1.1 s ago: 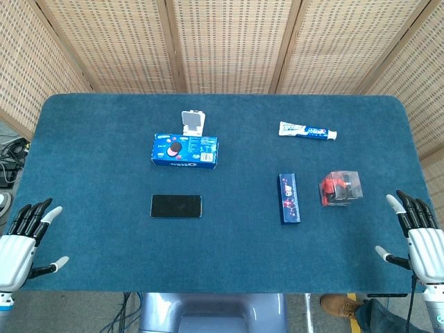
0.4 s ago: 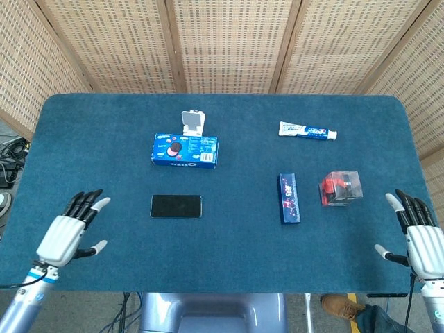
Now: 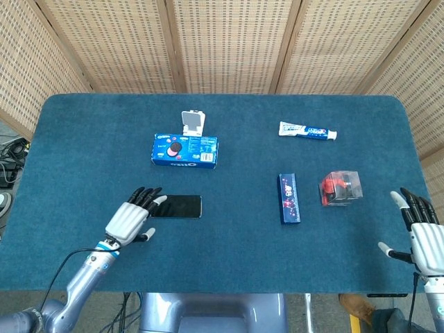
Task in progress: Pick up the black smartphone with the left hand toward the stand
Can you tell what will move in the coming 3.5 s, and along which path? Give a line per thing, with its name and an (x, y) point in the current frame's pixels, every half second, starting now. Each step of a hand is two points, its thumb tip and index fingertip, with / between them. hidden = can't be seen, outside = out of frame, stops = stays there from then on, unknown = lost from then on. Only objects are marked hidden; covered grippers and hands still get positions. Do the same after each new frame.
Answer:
black smartphone with light blue back: (176, 206) (176, 206) (176, 206) (177, 203) (171, 196) (178, 187) (182, 183) (182, 183)
left robot hand: (153, 230)/(166, 197) (174, 221)/(185, 193) (178, 219)/(188, 192) (176, 215)/(187, 192) (172, 210)/(185, 191) (186, 197)/(200, 172) (190, 197)/(203, 157) (123, 212)/(126, 165)

